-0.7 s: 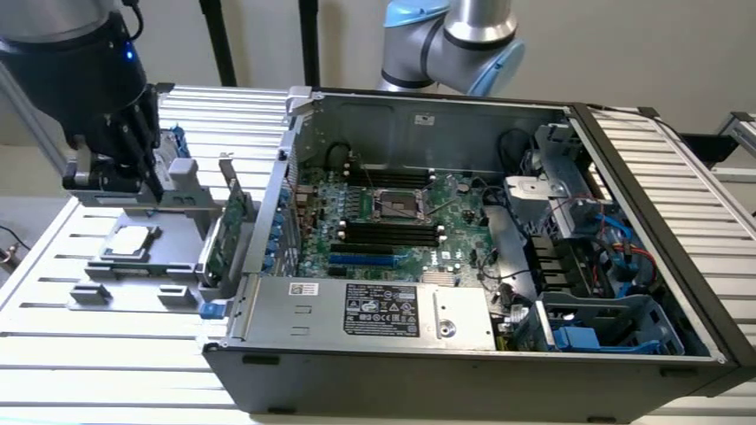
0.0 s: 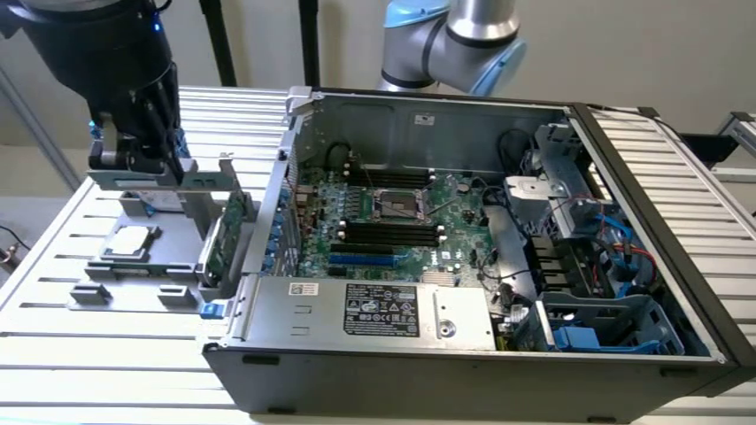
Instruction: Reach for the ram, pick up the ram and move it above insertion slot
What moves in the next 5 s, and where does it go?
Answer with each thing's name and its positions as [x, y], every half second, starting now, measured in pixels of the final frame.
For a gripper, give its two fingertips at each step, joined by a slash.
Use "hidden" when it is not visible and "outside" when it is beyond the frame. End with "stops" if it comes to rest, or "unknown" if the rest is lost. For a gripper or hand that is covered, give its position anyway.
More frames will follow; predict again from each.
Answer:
green RAM module: [163, 181] [183, 173] [204, 168] [228, 168] [252, 167] [273, 168] [294, 169] [310, 169] [328, 167] [347, 163] [365, 160]
gripper: [175, 181]/[174, 183] [194, 171]/[193, 173] [217, 167]/[216, 169] [241, 165]/[240, 167] [264, 165]/[264, 167] [287, 166]/[287, 168] [307, 167]/[307, 169] [322, 168]/[323, 170] [339, 164]/[339, 167] [358, 160]/[358, 163] [377, 157]/[378, 159]

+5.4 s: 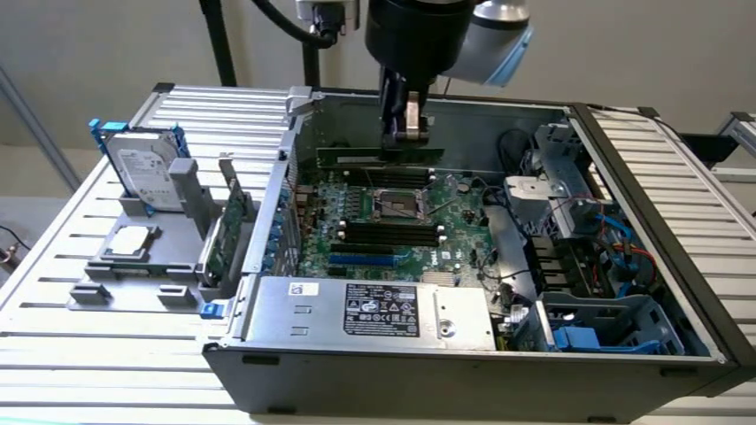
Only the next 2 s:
green RAM module: [380, 157] [390, 156] [398, 156] stops
gripper: [391, 156]/[391, 158] [403, 155]/[403, 157] [410, 155]/[411, 157] stops

